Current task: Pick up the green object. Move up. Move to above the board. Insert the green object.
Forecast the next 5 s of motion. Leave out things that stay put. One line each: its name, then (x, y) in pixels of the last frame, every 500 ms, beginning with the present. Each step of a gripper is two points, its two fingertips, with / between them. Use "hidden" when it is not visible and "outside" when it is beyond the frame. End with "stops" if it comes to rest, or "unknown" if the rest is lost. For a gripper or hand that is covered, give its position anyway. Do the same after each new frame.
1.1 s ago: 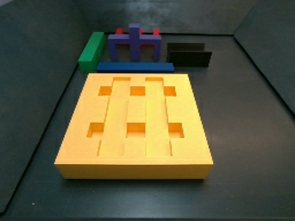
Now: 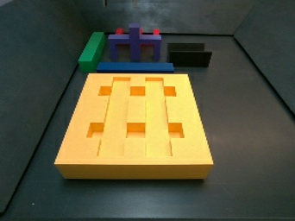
green rectangular bar: (93, 51) (93, 51) (93, 51) (93, 51) (93, 51) (93, 51) (94, 51) (94, 51) (93, 51) (95, 49) (93, 35)
robot gripper: (106, 6)/(136, 6) (98, 17)/(127, 17) (90, 27)/(118, 28) (83, 38)/(110, 39) (84, 44)/(110, 45) (84, 49)/(109, 49) (90, 48)/(102, 49) (89, 49)/(102, 49) (88, 49)/(100, 49) (90, 47)/(103, 47) (88, 31)/(102, 32)

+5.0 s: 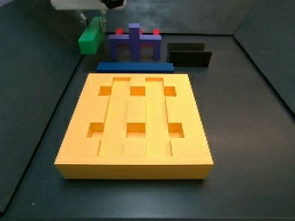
green rectangular bar: (93, 35) hidden hidden hidden hidden hidden hidden (123, 47) (118, 77) (118, 99) (117, 108)
robot gripper: (88, 31)/(102, 32) outside outside outside outside outside outside (114, 36)/(143, 36) (110, 66)/(136, 67) (108, 87)/(134, 88) (107, 96)/(132, 96)

